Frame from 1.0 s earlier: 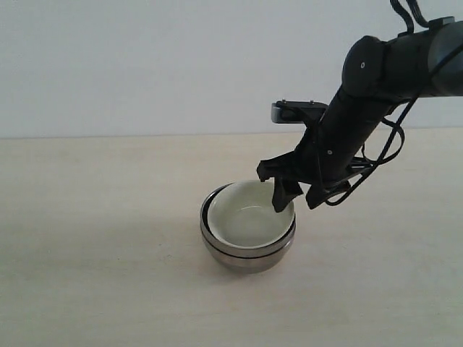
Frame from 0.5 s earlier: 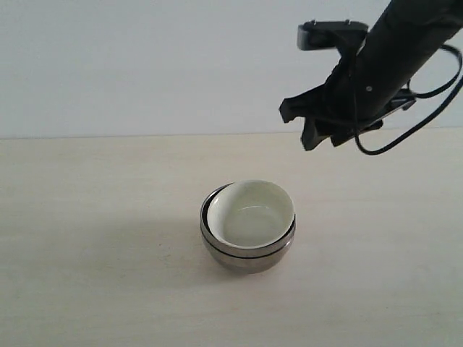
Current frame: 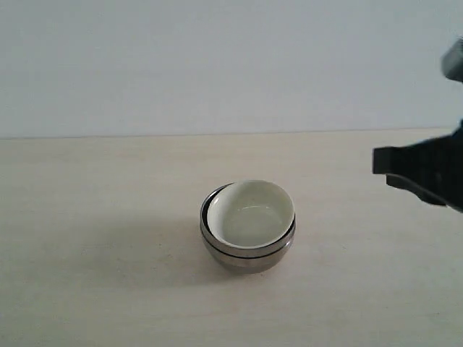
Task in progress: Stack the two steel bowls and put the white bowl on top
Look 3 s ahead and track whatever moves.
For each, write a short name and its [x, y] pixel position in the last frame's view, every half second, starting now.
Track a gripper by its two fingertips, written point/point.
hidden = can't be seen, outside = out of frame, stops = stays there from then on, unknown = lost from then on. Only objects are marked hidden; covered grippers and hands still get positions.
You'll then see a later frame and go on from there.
robot's right gripper: [391, 170]/[391, 170] [453, 297]/[453, 297] outside outside outside outside outside

